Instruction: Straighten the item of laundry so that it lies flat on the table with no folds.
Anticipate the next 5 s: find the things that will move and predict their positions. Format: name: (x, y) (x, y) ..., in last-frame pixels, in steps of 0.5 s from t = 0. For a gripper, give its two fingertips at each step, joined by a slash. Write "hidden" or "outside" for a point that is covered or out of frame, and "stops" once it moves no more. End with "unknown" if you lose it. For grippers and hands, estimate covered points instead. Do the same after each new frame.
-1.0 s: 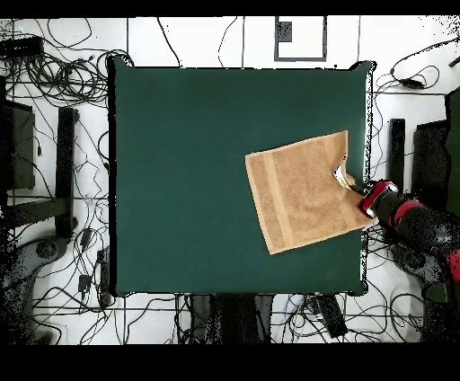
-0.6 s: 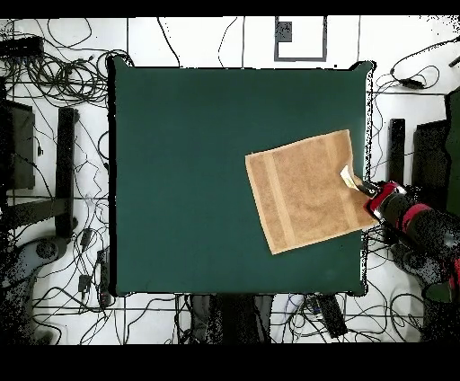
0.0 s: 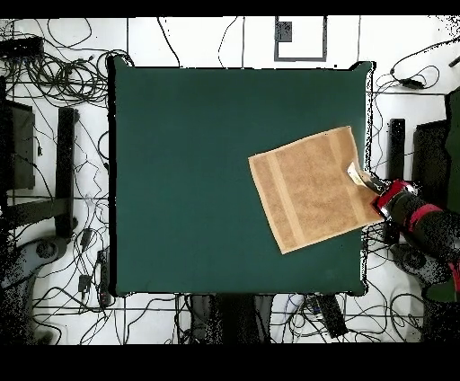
gripper: (368, 181)/(368, 181) (369, 181)/(369, 181) (365, 186)/(377, 177) (375, 184)/(388, 175) (375, 182)/(388, 172) (356, 174)/(369, 166) (339, 174)/(352, 166) (333, 175)/(346, 168) (318, 173)/(331, 166) (303, 170)/(316, 162) (282, 174)/(294, 168)

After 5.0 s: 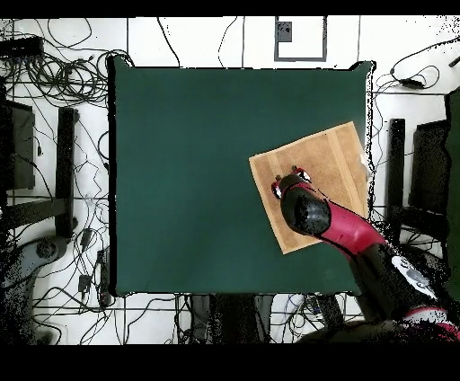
tan towel: (315, 188) (315, 188) (315, 188) (315, 188) (314, 186) (311, 183) (297, 177) stops
gripper: (279, 176)/(291, 170) (279, 176)/(291, 170) (279, 176)/(291, 170) (279, 175)/(291, 169) (277, 173)/(289, 166) (266, 161)/(278, 155) (235, 148)/(247, 143) (213, 145)/(226, 141) (221, 149)/(234, 146) (268, 149)/(282, 147) (280, 150)/(295, 149)

